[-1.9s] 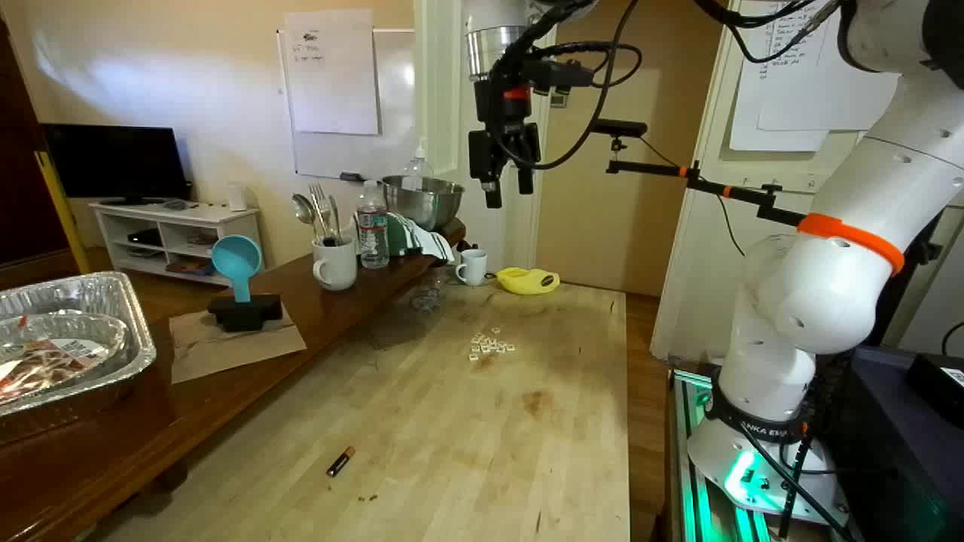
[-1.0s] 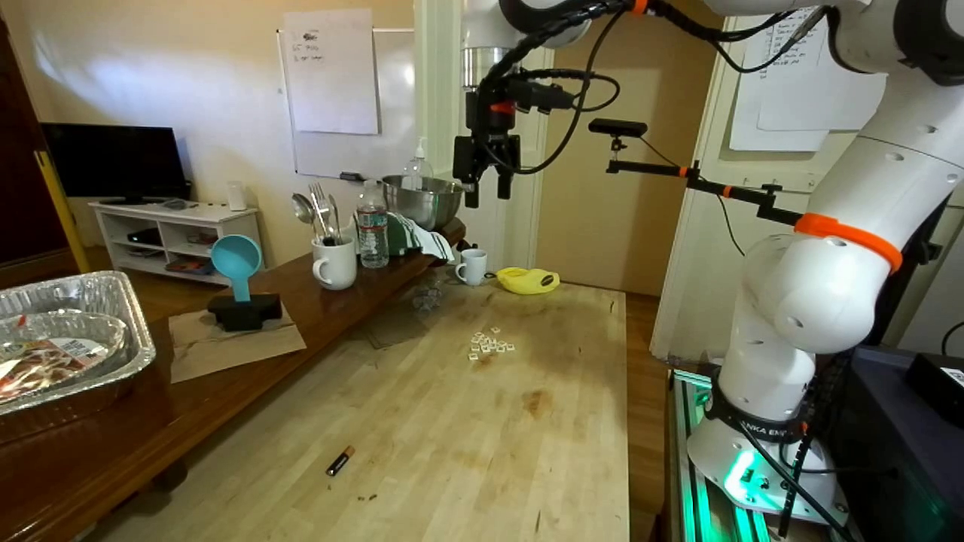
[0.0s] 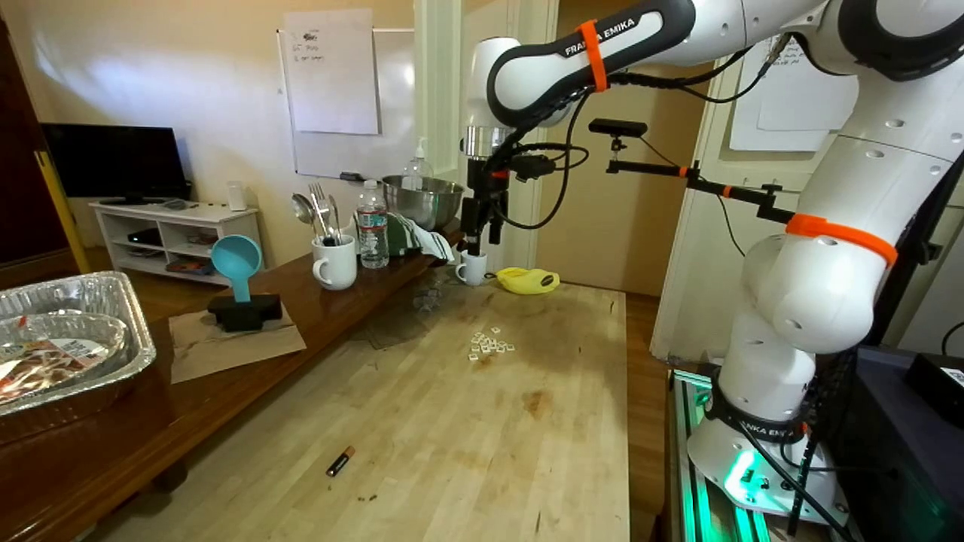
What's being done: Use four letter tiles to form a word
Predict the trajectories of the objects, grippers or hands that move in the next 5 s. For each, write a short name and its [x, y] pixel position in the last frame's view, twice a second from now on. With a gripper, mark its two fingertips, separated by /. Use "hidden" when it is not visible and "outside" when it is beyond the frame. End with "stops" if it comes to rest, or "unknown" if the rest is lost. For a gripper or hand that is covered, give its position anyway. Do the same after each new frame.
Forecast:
gripper: [495, 244]/[476, 255] [495, 243]/[476, 254] [492, 250]/[475, 262] [481, 281]/[473, 296] [480, 313]/[480, 331] [479, 313]/[480, 331] [476, 320]/[480, 339] [471, 340]/[474, 348] [473, 352]/[473, 352] [474, 357]/[474, 357] [462, 358]/[462, 358]

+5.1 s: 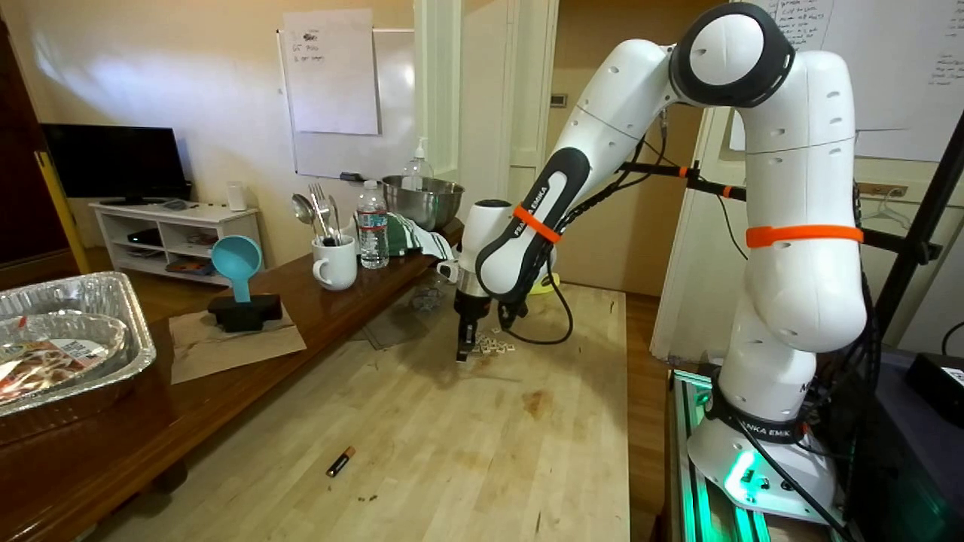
gripper: [461, 359]/[461, 359] [458, 362]/[458, 362] [453, 365]/[453, 365] [457, 349]/[457, 350] [475, 342]/[475, 342] [479, 343]/[479, 343] [479, 346]/[479, 346] [477, 349]/[477, 349] [471, 352]/[471, 352] [464, 354]/[464, 354] [461, 357]/[461, 357]

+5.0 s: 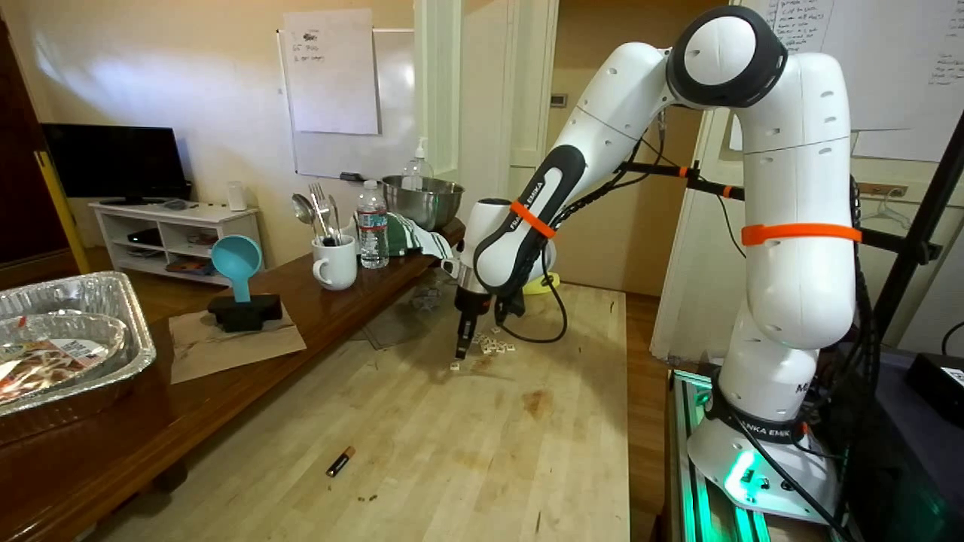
gripper: [461, 357]/[461, 357] [458, 359]/[458, 359] [455, 361]/[455, 361] [455, 362]/[455, 362] [455, 362]/[455, 362] [456, 362]/[456, 362] [456, 358]/[456, 359] [458, 343]/[458, 344] [471, 333]/[471, 334] stops

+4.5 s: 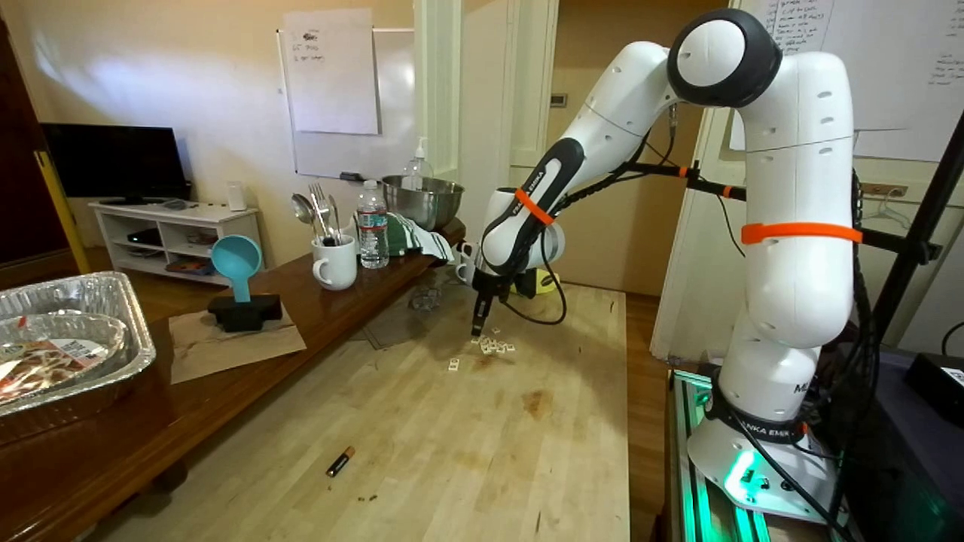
white letter tile: [474, 340] [471, 344] [467, 347] [462, 350] [458, 353] stops
gripper: [476, 334]/[476, 334] [473, 336]/[473, 336] [467, 340]/[467, 341] [462, 345]/[462, 345] [458, 348]/[458, 348] [456, 350]/[456, 350] [453, 352]/[453, 353] [453, 353]/[453, 353] [451, 347]/[451, 348] [460, 333]/[460, 333] [475, 324]/[475, 324]

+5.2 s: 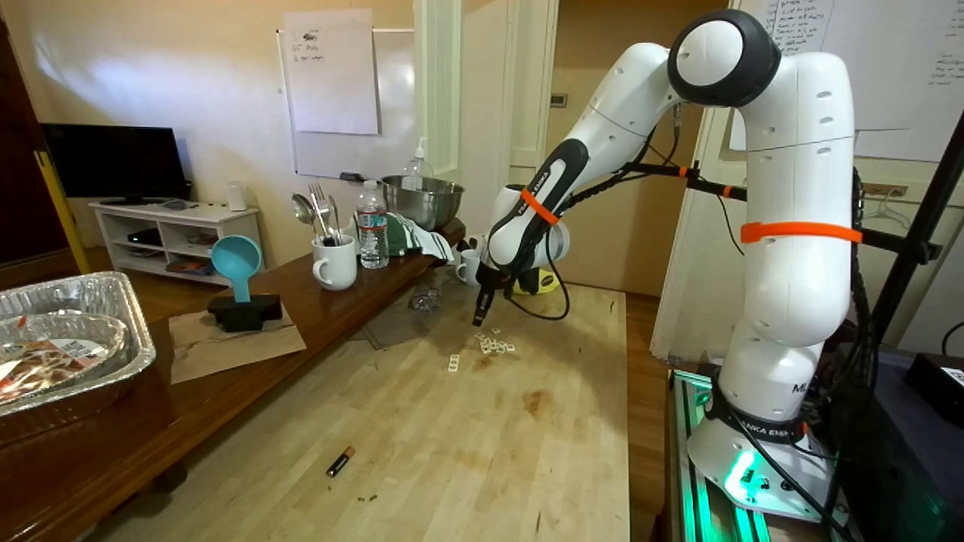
white letter tile: [479, 336] [479, 336] [479, 336] [477, 337] [470, 342] [465, 347] [461, 350] stops
gripper: [477, 324]/[477, 325] [477, 331]/[477, 331] [478, 334]/[478, 335] [476, 336]/[476, 336] [470, 341]/[470, 341] [464, 346]/[464, 346] [460, 349]/[460, 349] stops

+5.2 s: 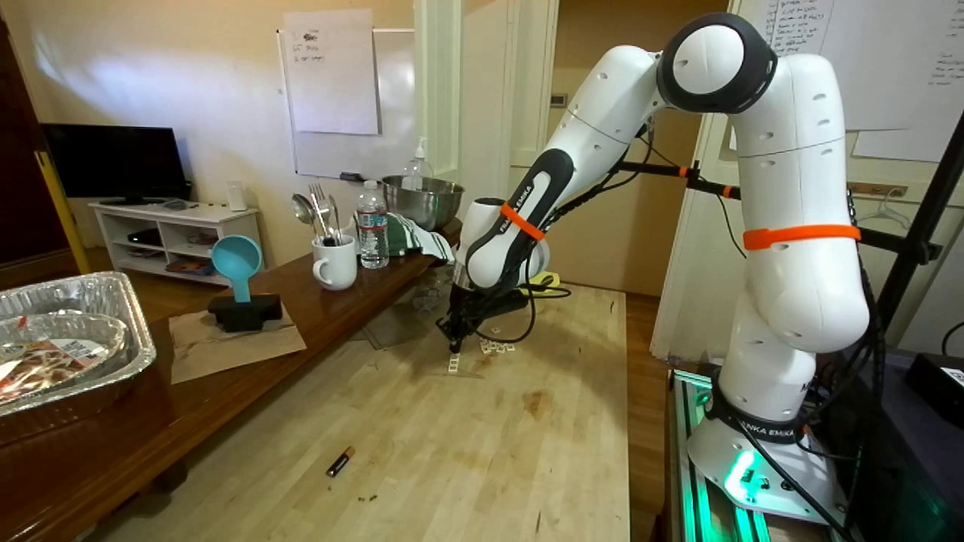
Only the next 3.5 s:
gripper: [455, 350]/[454, 351] [455, 350]/[455, 351] [454, 351]/[454, 351] [454, 353]/[454, 353] [454, 351]/[454, 351] [449, 346]/[449, 346] [453, 339]/[446, 347] [459, 331]/[457, 351]

